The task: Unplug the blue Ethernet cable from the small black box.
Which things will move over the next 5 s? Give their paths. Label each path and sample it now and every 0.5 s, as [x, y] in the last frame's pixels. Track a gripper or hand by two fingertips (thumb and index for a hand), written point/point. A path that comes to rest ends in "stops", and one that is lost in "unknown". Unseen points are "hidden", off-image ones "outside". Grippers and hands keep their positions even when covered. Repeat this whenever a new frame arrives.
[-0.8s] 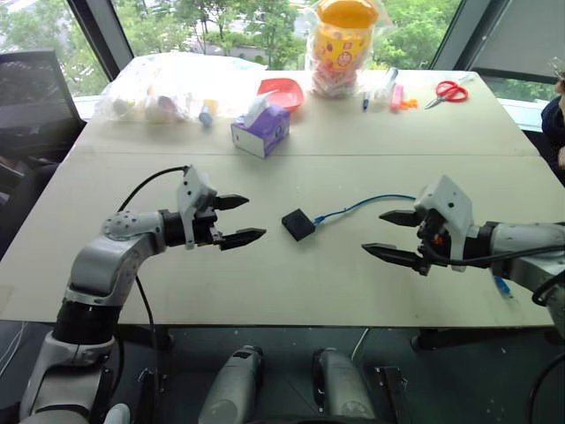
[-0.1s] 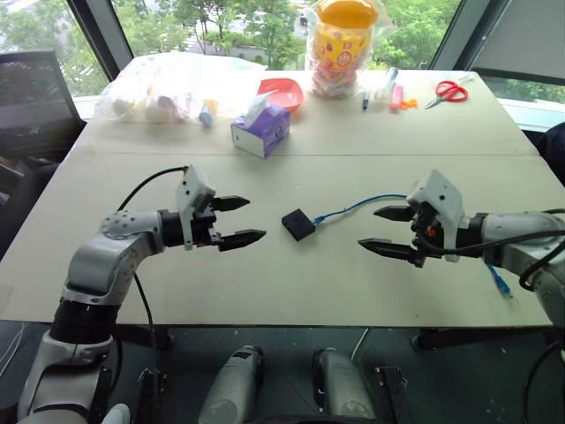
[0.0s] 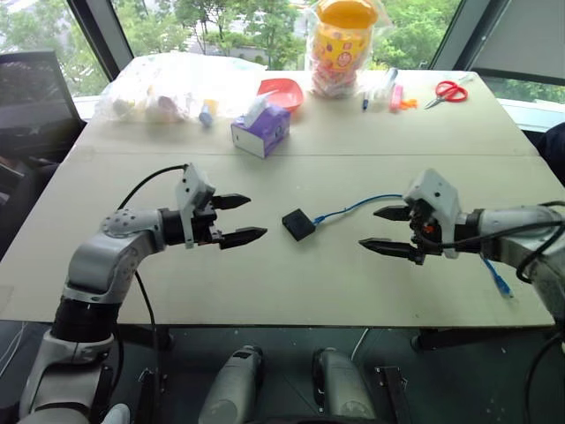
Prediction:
small black box: [298, 224] [294, 224] [290, 224] [290, 196] [285, 175] [280, 176] [278, 189] [279, 193] [281, 197] [282, 201] [281, 208]
blue Ethernet cable: [422, 221] [417, 220] [412, 219] [409, 211] [406, 209] [404, 212] [400, 219] [401, 223] [403, 225] [403, 226] [402, 230]
left gripper: [252, 200]/[267, 230] [249, 198]/[267, 228] [247, 196]/[266, 227] [246, 183]/[266, 213] [261, 170]/[280, 193] [276, 170]/[289, 186] [280, 183]/[287, 195] [282, 186]/[287, 199] [283, 189]/[289, 203] [284, 193]/[290, 207] [283, 200]/[288, 215]
right gripper: [373, 214]/[358, 242] [344, 210]/[336, 235] [316, 207]/[313, 228] [310, 196]/[311, 202] [310, 181]/[310, 187] [307, 180]/[307, 187] [307, 175]/[299, 208] [307, 190]/[297, 222] [300, 205]/[297, 216] [299, 207]/[294, 221] [298, 215]/[294, 223]
human hand: outside outside [548, 89]/[545, 111] [550, 91]/[546, 112] [549, 92]/[546, 113] [547, 97]/[545, 116] [550, 102]/[547, 119] stops

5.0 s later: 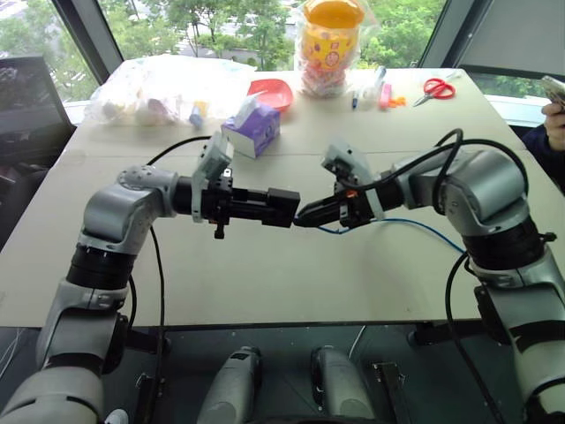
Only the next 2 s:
blue Ethernet cable: [402, 230] [418, 216] [427, 207] stops
left gripper: [283, 200]/[288, 215] [277, 199]/[281, 213] [279, 197]/[283, 209] [283, 197]/[293, 214] [267, 205]/[284, 231]
right gripper: [298, 215]/[294, 223] [322, 195]/[320, 202] [349, 171]/[340, 182] [372, 166]/[345, 187] [383, 194]/[347, 216]

